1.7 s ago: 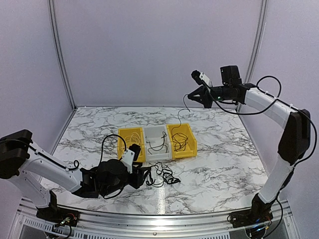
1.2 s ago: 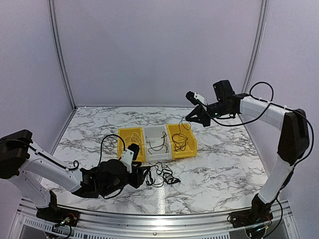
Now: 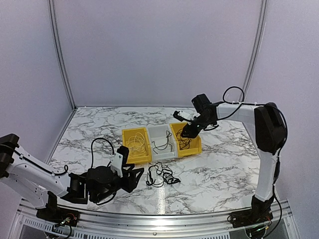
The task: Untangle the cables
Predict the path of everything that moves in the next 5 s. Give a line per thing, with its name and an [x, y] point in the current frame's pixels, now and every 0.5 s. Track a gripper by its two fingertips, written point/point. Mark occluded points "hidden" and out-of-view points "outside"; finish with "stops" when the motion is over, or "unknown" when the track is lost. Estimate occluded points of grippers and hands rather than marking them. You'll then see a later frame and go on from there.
thin black cable: [159, 174] [159, 174] [159, 174] [159, 174] [159, 171] [159, 164] [165, 146] [173, 135] [180, 124] [181, 122] [173, 133]
thick black cable: [164, 177] [164, 177] [164, 177] [164, 177] [164, 177] [163, 178] [166, 177] [173, 174] [181, 172] [182, 171] [178, 172]
robot's left gripper: [134, 166]/[144, 170] [132, 166]/[144, 171] [136, 170]/[144, 174] [143, 172]/[152, 176] [143, 167]/[153, 172] [149, 147]/[160, 152] [161, 161]/[166, 163] [163, 175]/[166, 176] [155, 151]/[165, 158] [173, 136]/[180, 141] [175, 144]/[175, 144]
robot's right gripper: [182, 136]/[184, 134] [191, 124]/[194, 118] [176, 156]/[177, 150] [166, 169]/[166, 162] [167, 166]/[167, 165] [159, 141]/[159, 140] [173, 91]/[173, 91] [193, 57]/[193, 57] [187, 78]/[187, 77] [183, 80]/[183, 80] [183, 95]/[182, 90]

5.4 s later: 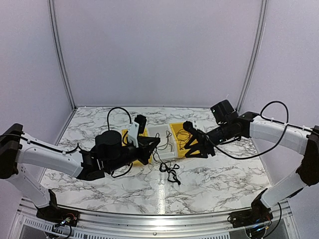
thin black cable: [159, 154] [153, 158] [138, 147] [107, 87] [138, 102] [162, 126] [163, 134] [163, 138] [162, 140] stops
robot's left gripper: [159, 140]/[159, 140] [148, 144]/[148, 144] [129, 125]/[129, 125] [103, 57]/[103, 57] [138, 82]/[138, 82] [158, 107]/[158, 107] [161, 119]/[161, 119] [161, 127]/[161, 127] [156, 128]/[157, 128] [149, 121]/[155, 124] [162, 134]/[168, 139]
robot's right gripper: [186, 156]/[185, 148] [172, 173]/[172, 162] [168, 172]/[168, 170] [170, 172]/[170, 170] [184, 164]/[184, 155] [208, 148]/[211, 141] [209, 146]/[212, 139] [210, 148]/[213, 140] stops

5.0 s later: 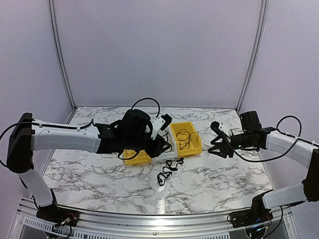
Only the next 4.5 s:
thick black cable: [169, 171] [169, 171] [168, 169] [168, 143] [165, 122] [162, 111] [161, 126] [164, 135] [163, 140] [162, 142]
robot's left gripper: [163, 140]/[169, 146] [152, 166]/[161, 169] [160, 175]/[162, 176] [166, 134]/[166, 134] [160, 81]/[160, 81] [161, 88]/[161, 88] [163, 111]/[164, 111] [162, 125]/[162, 125] [163, 141]/[165, 142] [154, 126]/[162, 128]

